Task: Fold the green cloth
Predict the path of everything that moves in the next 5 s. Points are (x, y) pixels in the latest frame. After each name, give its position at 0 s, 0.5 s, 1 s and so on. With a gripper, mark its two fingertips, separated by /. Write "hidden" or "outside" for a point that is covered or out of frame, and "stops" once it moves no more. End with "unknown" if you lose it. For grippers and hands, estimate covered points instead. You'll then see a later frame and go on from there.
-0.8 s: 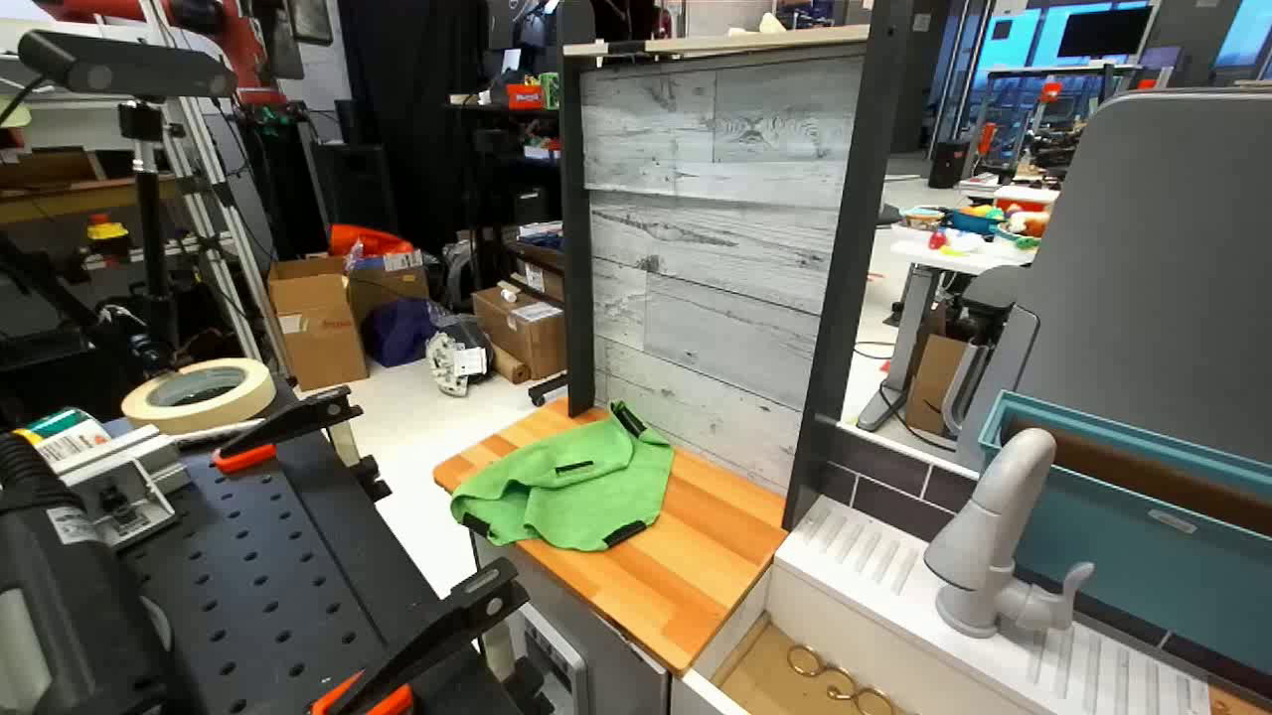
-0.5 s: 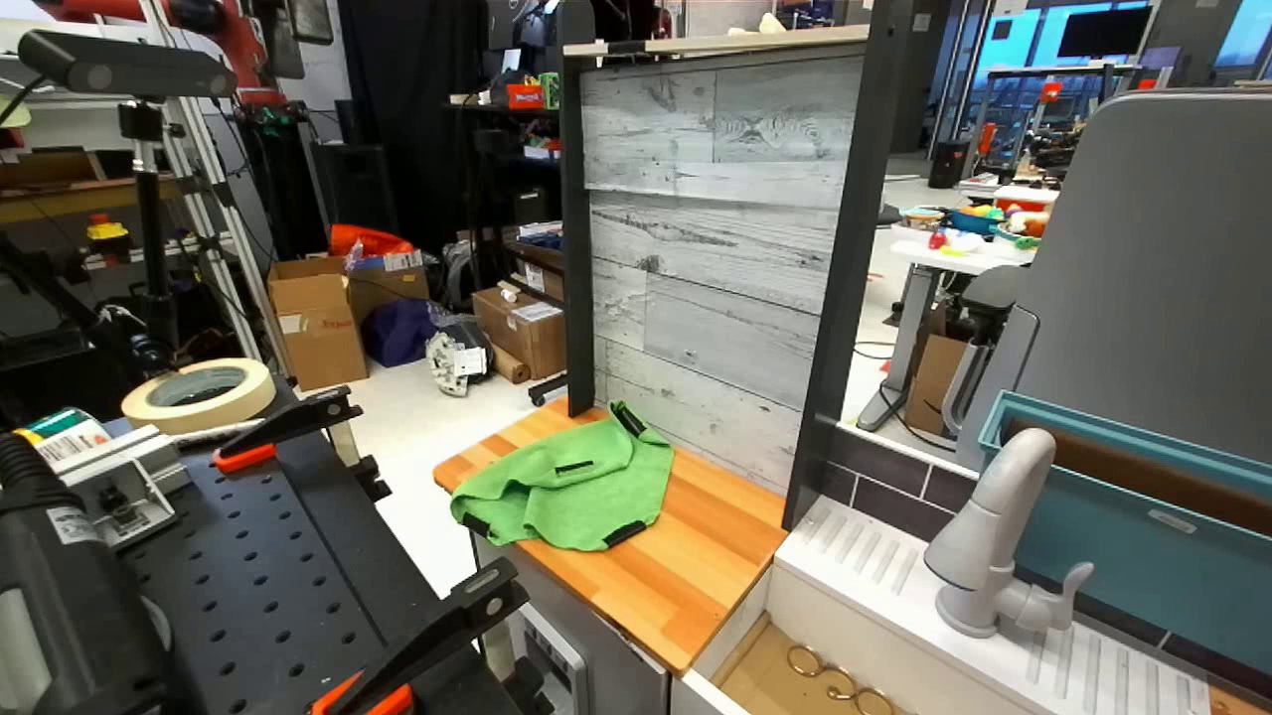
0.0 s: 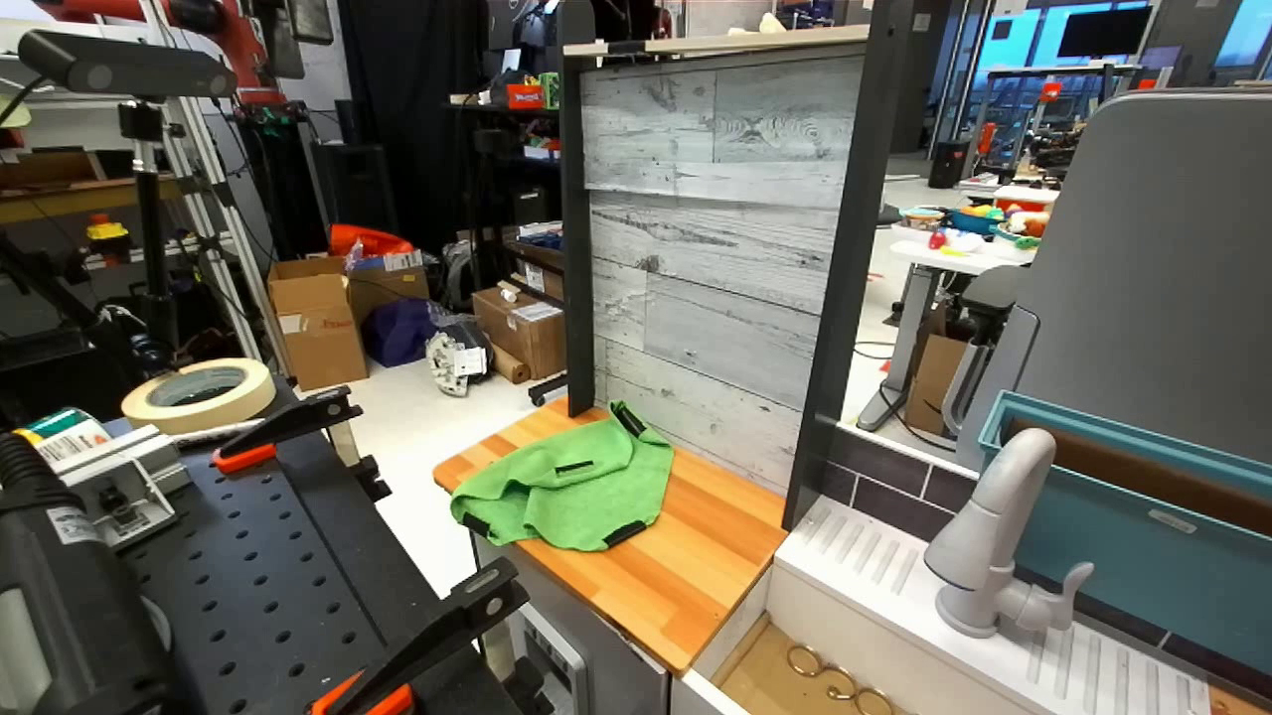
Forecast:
gripper: (321, 39)/(296, 74) (322, 39)/(299, 74) (433, 112)/(413, 144) (522, 375)/(513, 361) (552, 442)/(541, 418) (567, 446)/(554, 422) (619, 469)/(600, 424) (629, 508)/(600, 456) (635, 534)/(600, 484) (646, 550)/(608, 503) (649, 560)/(622, 528)

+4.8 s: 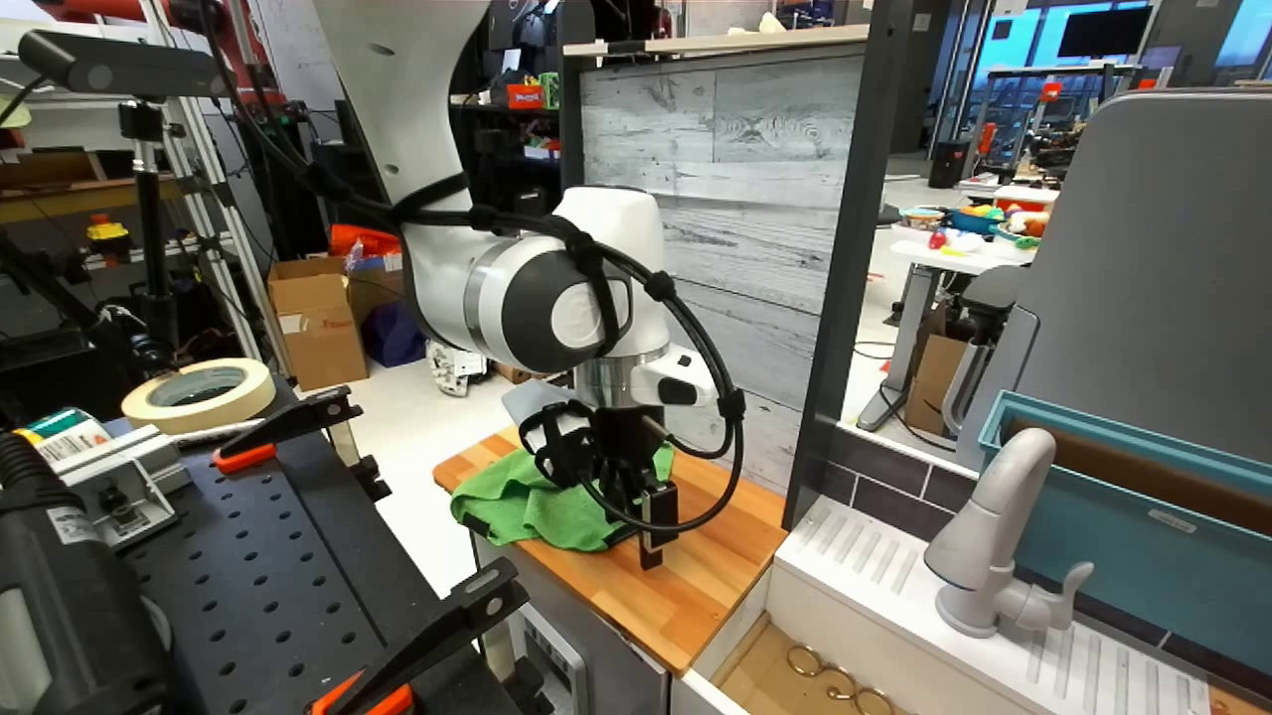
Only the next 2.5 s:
green cloth: (570, 487) (578, 494) (585, 501) (591, 502) (592, 483) (592, 486)
gripper: (651, 561)/(616, 519) (644, 542)/(631, 528) (648, 540)/(645, 536) (682, 502)/(678, 499) (625, 427)/(622, 425) (602, 438)/(589, 431)

